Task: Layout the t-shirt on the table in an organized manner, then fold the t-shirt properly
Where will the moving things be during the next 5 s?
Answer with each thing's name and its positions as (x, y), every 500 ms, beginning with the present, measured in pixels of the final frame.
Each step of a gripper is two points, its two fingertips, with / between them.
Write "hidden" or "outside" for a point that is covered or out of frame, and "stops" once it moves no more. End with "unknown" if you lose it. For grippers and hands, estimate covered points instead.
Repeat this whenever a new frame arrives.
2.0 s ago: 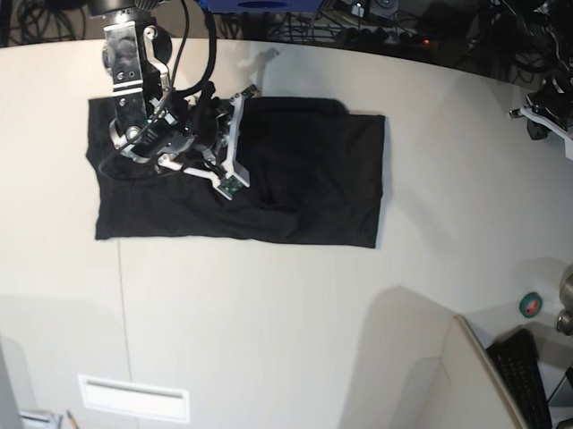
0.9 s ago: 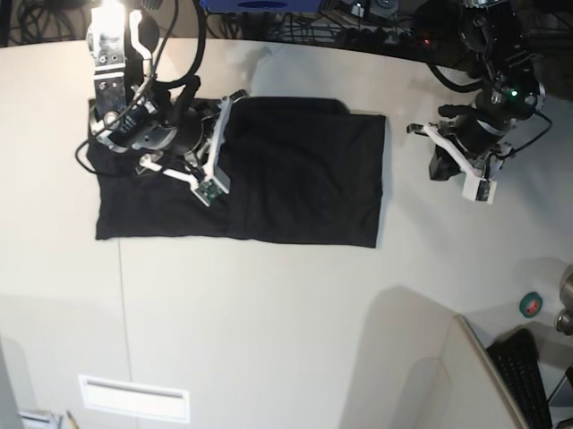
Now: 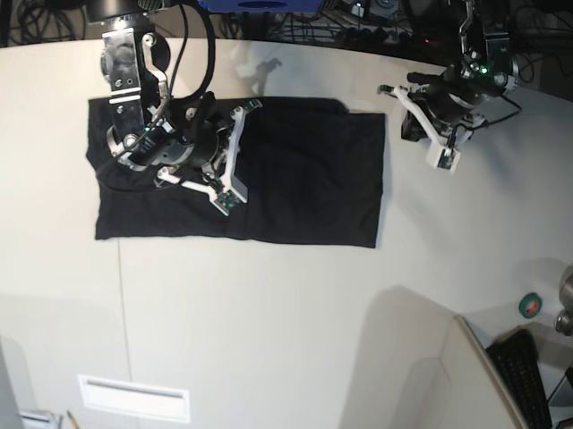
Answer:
black t-shirt: (236, 171) (237, 164) (269, 148) (277, 155) (282, 160) (282, 160) (282, 160) (282, 160) (282, 160) (264, 164) (288, 164)
robot's left gripper: (399, 141)/(399, 141) (360, 134)/(360, 134) (394, 180)/(394, 180) (394, 150)/(394, 150) (422, 180)/(422, 180) (475, 167)/(474, 167) (437, 171)/(437, 171) (426, 159)/(426, 159) (422, 147)/(421, 147) (399, 131)/(399, 131) (433, 153)/(433, 153)
robot's right gripper: (242, 162)/(242, 162) (240, 159)/(240, 160) (269, 136)/(269, 137) (158, 185)/(150, 185) (148, 161)/(130, 151) (144, 161)/(127, 151) (188, 153)/(170, 147) (188, 162)/(173, 156) (181, 156)/(179, 156) (149, 175)/(147, 174) (194, 185)/(191, 184)

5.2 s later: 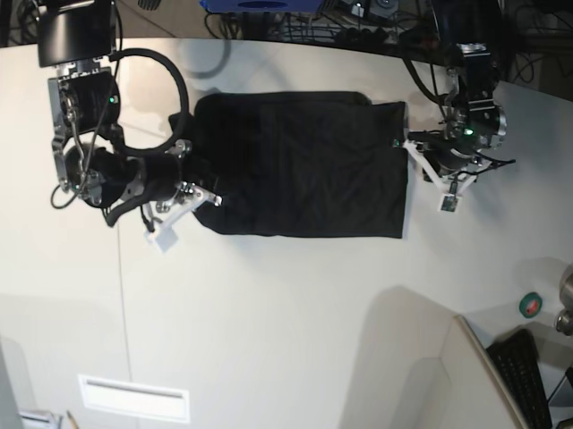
black t-shirt: (298, 164) (315, 164) (325, 164) stops
robot's left gripper: (415, 172)/(415, 172) (386, 169)/(385, 169) (385, 168)/(385, 168) (430, 138)/(429, 138) (523, 119)/(523, 119) (544, 104)/(544, 104) (546, 102)/(545, 102) (545, 104)/(544, 104) (545, 101)/(545, 101) (545, 89)/(545, 89) (499, 111)/(499, 111)
robot's right gripper: (228, 192)/(225, 190) (305, 198)/(302, 197) (340, 187)/(337, 186) (368, 197)/(335, 192) (435, 168)/(402, 185) (286, 203)/(286, 203) (288, 189)/(288, 189) (400, 264)/(400, 264) (329, 158)/(329, 158) (355, 119)/(355, 119) (372, 136)/(372, 136)

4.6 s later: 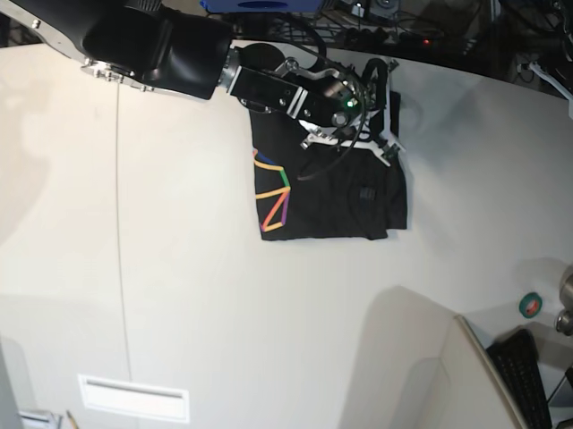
black t-shirt: (328, 163) (328, 163) (328, 163) (324, 166) (298, 179) (262, 177) (254, 180) (258, 183) stops
robot's left gripper: (543, 89)/(543, 89) (482, 121)/(482, 120) (403, 176)/(359, 170) (369, 171)/(361, 171) (330, 208)/(329, 204) (247, 223)/(248, 219) (251, 236)/(254, 220) (235, 303)/(231, 274) (308, 145)/(308, 144) (346, 161)/(346, 161) outside
robot's right gripper: (364, 110)/(364, 110) (333, 171)/(333, 171) (223, 185)/(223, 185) (170, 182)/(170, 182) (136, 182)/(136, 182) (137, 158)/(137, 158) (138, 155)/(138, 155) (149, 165)/(149, 165) (210, 148)/(210, 148) (189, 106)/(189, 106) outside

